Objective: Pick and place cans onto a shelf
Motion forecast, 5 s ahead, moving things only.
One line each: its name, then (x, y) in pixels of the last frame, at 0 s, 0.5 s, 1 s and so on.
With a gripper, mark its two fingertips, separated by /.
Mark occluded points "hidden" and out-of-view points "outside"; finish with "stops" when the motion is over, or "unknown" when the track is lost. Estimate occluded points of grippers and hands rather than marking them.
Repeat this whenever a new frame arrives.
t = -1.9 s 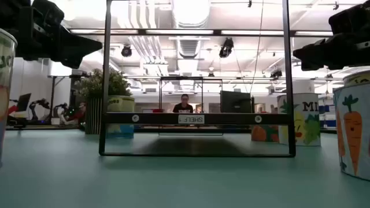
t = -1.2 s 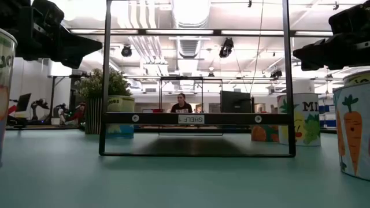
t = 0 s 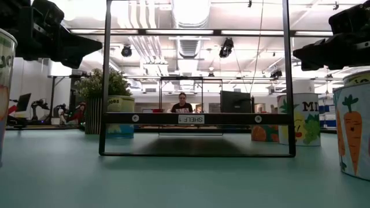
robot's left gripper: (101, 46)/(101, 46) (101, 46)/(101, 46) (101, 46)/(101, 46) (101, 46)/(101, 46) (98, 17)/(98, 17) outside outside outside outside stops
robot's right gripper: (294, 67)/(294, 67) (294, 67)/(294, 67) (294, 67)/(294, 67) (294, 67)/(294, 67) (290, 60)/(290, 60) (280, 48)/(280, 48) (269, 29)/(269, 29) (267, 19)/(267, 19) (329, 35)/(329, 35) (361, 52)/(361, 52) (361, 47)/(359, 48)

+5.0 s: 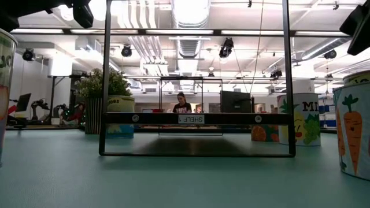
yellow and blue can with red lettering: (366, 117) (366, 117) (366, 117) (366, 117) (366, 117) (365, 117) (365, 101) (341, 62) (280, 38) (230, 49) (199, 73)
robot's right gripper: (361, 47)/(359, 48) outside/(352, 50) outside/(352, 49) outside/(364, 62) outside/(369, 72) outside outside (347, 35)/(342, 46) (275, 18)/(281, 30) (224, 35)/(235, 42) (190, 63)/(203, 65)

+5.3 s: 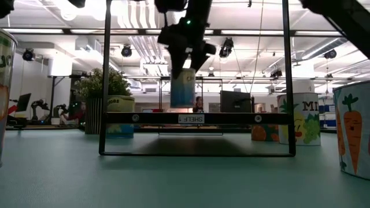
yellow and blue can with red lettering: (183, 88) (181, 92) (178, 96) (176, 99) (176, 99) (176, 99) (175, 100) (174, 100) (172, 101) stops
robot's right gripper: (178, 79)/(192, 79) (172, 88)/(186, 87) (171, 89)/(186, 87) (175, 69)/(190, 70) (168, 51)/(172, 54) (177, 72)/(177, 72) (185, 94)/(185, 94) (186, 95)/(186, 95) (182, 91)/(182, 91) (177, 86)/(177, 86) (179, 74)/(179, 74)

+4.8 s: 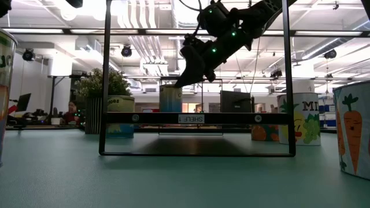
robot's left gripper: outside outside outside (132, 30)/(132, 30) (114, 69)/(114, 69) (120, 80)/(119, 78) (126, 90)/(123, 88) (126, 96)/(123, 93) (125, 100)/(123, 99) (121, 108)/(119, 109) (119, 105)/(117, 105)
robot's right gripper: (178, 86)/(178, 86) (190, 49)/(190, 49) (218, 38)/(218, 38) (229, 18)/(229, 18) (231, 19)/(231, 19) (232, 24)/(232, 24) (233, 28)/(233, 28) stops

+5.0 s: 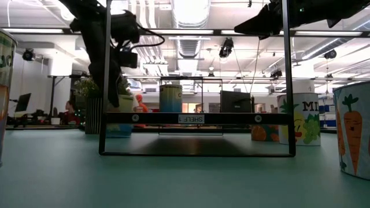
yellow and blue tomato can: (119, 116) (145, 70) (166, 58) (183, 69) (201, 80) (201, 86) (199, 88) (193, 93) stops
robot's left gripper: (119, 105)/(117, 105) (138, 64)/(138, 56) (169, 41)/(172, 28) (189, 62)/(196, 54) (193, 73)/(202, 68) (193, 77)/(202, 74) (192, 79)/(200, 76) (186, 85)/(194, 83) (185, 85)/(195, 82) (189, 68)/(197, 62) outside
robot's right gripper: (234, 30)/(234, 30) (234, 30)/(234, 30) (243, 27)/(243, 27) (249, 28)/(249, 28) (250, 29)/(250, 29) (250, 30)/(250, 30) stops

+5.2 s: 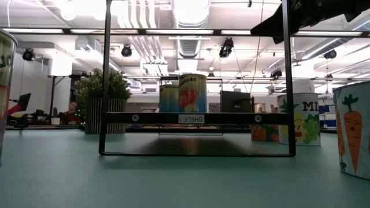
robot's right gripper: (250, 32)/(250, 32) (237, 38)/(237, 38) (227, 35)/(227, 35) (205, 28)/(205, 28) (186, 50)/(186, 50) (192, 63)/(192, 63) (193, 77)/(193, 77) (194, 83)/(194, 83) (197, 88)/(197, 88) stops

